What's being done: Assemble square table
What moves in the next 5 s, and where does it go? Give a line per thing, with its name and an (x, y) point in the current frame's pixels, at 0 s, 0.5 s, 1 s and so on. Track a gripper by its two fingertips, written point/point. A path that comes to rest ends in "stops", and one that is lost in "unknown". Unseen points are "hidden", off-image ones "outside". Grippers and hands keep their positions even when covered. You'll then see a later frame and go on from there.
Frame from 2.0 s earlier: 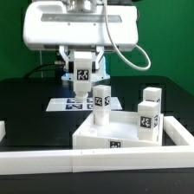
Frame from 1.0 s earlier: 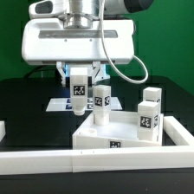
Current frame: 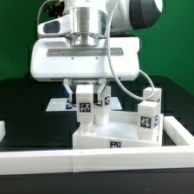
white table leg: (85, 108) (85, 111) (84, 113) (85, 114) (84, 114) stops
gripper: (77, 103)/(92, 103) (76, 105)/(91, 106) (76, 110)/(92, 111) (78, 110)/(93, 111) (70, 111)/(103, 112) (66, 110)/(100, 111) (68, 101)/(103, 100) (70, 108)/(105, 103) (72, 108)/(106, 101) (72, 108)/(106, 101) (69, 106)/(103, 101)

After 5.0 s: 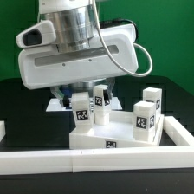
white table leg: (82, 114) (83, 114) (84, 115) (86, 115) (96, 115) (100, 115) (99, 115) (99, 115) (99, 115) (100, 115) (102, 115)
white square tabletop with attached legs: (119, 130) (119, 130) (119, 130) (121, 129) (124, 127) stops
gripper: (69, 106)/(103, 101) (72, 106)/(96, 103) (74, 107)/(90, 104) (77, 106)/(92, 105) (89, 105)/(101, 107) (99, 105)/(106, 108) (95, 104)/(112, 110) (82, 108)/(112, 108) (78, 110)/(113, 106) (84, 110)/(119, 104) (92, 109)/(108, 106)

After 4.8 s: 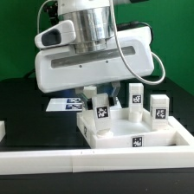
gripper: (89, 109)/(112, 105) (92, 109)/(108, 106) (93, 108)/(107, 108) (96, 108)/(105, 110) (94, 107)/(107, 112) (93, 107)/(121, 110) (93, 109)/(127, 108) (89, 112)/(124, 107) (84, 114)/(116, 106) (93, 112)/(107, 108) (93, 111)/(108, 109)

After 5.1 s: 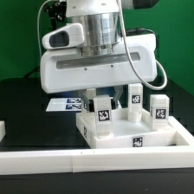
white table leg: (103, 116) (105, 117) (106, 117) (105, 118) (105, 118) (105, 118) (105, 118) (105, 118) (105, 119) (105, 119) (107, 120)
gripper: (94, 111)/(110, 109) (100, 111)/(114, 112) (104, 110)/(114, 113) (100, 109)/(119, 113) (91, 111)/(126, 111) (86, 113)/(122, 109) (89, 113)/(120, 109) (97, 112)/(112, 110) (97, 111)/(112, 112) (99, 111)/(109, 113) (100, 111)/(108, 114)

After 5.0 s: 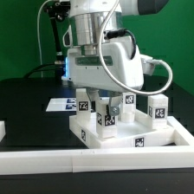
white table leg: (107, 120) (107, 120) (107, 120) (107, 120) (107, 120) (109, 120) (108, 120) (109, 121) (110, 121) (111, 121) (112, 121)
white square tabletop with attached legs: (121, 127) (121, 127) (121, 127) (121, 127) (121, 127) (121, 127) (120, 127) (118, 126) stops
gripper: (100, 111)/(108, 114) (92, 110)/(120, 113) (89, 113)/(125, 113) (92, 117)/(127, 114) (96, 118)/(125, 115) (101, 117)/(117, 115) (100, 117)/(116, 117) (103, 117)/(116, 118) (105, 116)/(116, 119) (98, 115)/(126, 118) (94, 117)/(130, 115)

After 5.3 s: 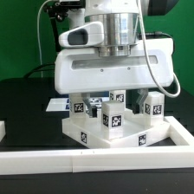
white table leg: (112, 121) (110, 121) (109, 121) (111, 122) (114, 122) (121, 122) (124, 122) stops
gripper: (95, 116)/(132, 114) (99, 117)/(121, 114) (102, 116)/(118, 114) (98, 116)/(114, 116) (105, 115)/(118, 117) (110, 114)/(119, 117) (108, 113)/(129, 119) (105, 116)/(138, 117) (106, 117)/(143, 115) (110, 118)/(139, 115) (117, 117)/(133, 116)

